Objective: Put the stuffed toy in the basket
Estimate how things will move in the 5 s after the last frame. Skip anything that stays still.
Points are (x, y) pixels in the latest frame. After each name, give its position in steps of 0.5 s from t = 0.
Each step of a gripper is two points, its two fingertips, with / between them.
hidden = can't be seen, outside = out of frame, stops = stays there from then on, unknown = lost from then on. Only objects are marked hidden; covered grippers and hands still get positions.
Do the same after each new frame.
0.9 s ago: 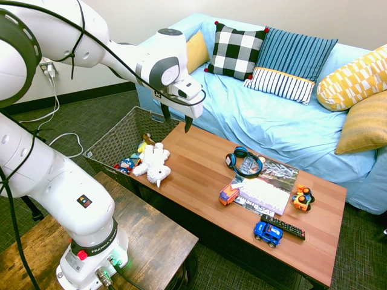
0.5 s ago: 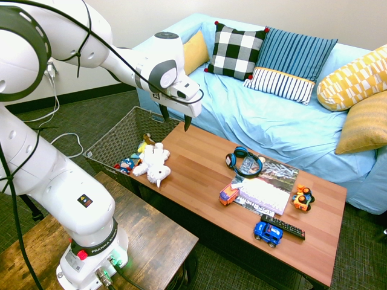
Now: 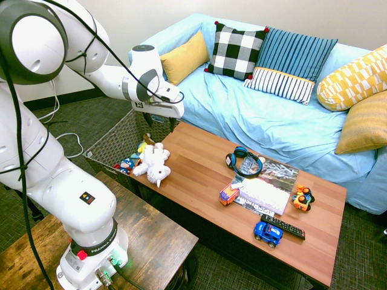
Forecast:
white stuffed unicorn: (154, 164) (154, 164) (154, 164) (154, 164) (155, 163) (154, 162) (155, 162) (156, 156) (153, 147) (142, 140) (131, 134)
gripper: (172, 132)/(155, 128) (162, 154)/(145, 152) (162, 167)/(145, 166) (164, 166)/(147, 165) (165, 167)/(148, 167) (164, 167)/(148, 166) (161, 167)/(152, 167) (161, 165)/(158, 165) (154, 139)/(152, 138) (135, 127)/(134, 127) (132, 137)/(131, 137)

